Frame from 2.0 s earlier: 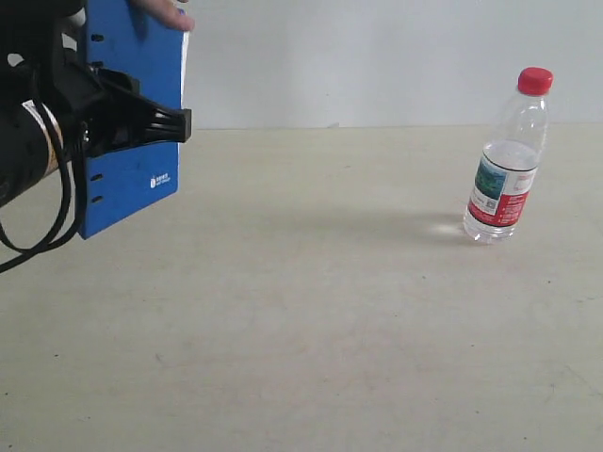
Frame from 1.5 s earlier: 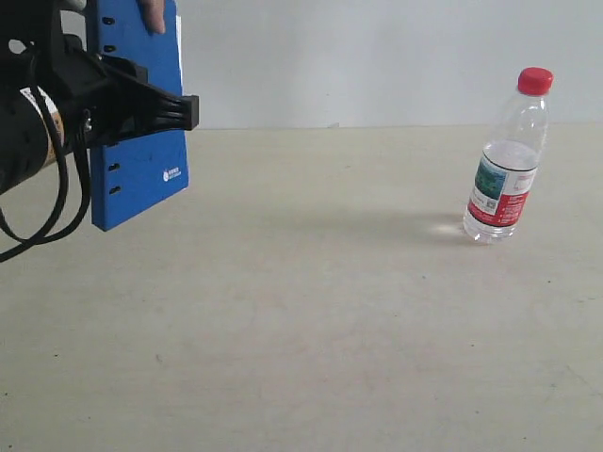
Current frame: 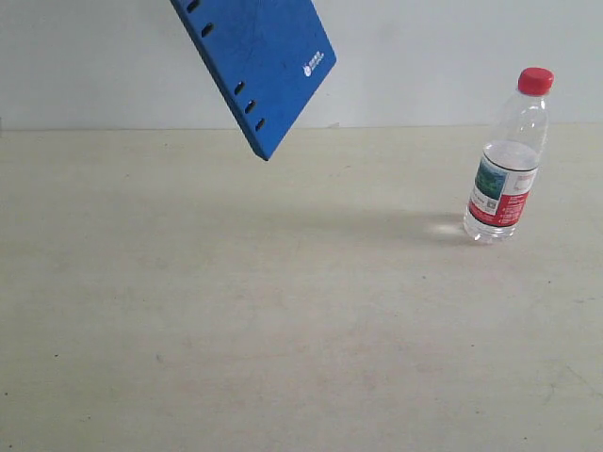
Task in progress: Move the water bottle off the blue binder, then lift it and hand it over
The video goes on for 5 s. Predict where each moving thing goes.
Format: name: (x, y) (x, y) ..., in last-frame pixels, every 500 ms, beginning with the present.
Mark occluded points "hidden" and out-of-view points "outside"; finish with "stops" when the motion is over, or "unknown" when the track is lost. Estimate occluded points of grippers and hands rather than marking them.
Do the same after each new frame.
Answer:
blue binder: (258, 28) (254, 35) (251, 46) (252, 58) (258, 44) (257, 47) (252, 52) (247, 53) (238, 49) (227, 47) (226, 55)

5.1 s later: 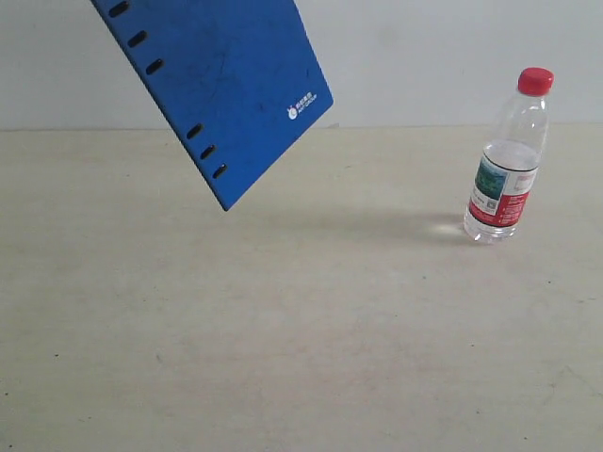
blue binder: (226, 57) (227, 52) (226, 49) (224, 48) (228, 50) (237, 58) (243, 62) (246, 65) (241, 68) (249, 78) (219, 78)

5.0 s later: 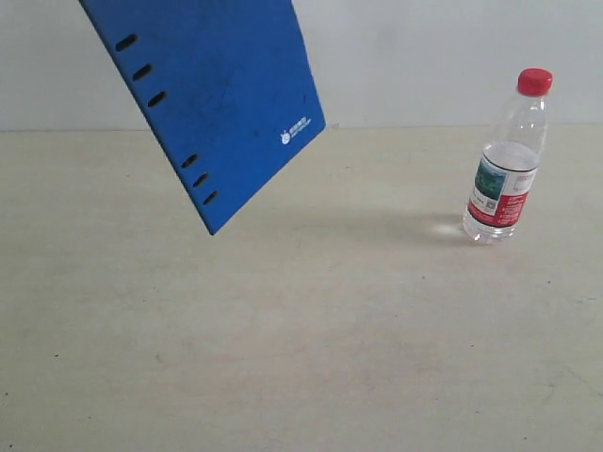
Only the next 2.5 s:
blue binder: (219, 78) (165, 100) (158, 96) (207, 86) (199, 85) (175, 91)

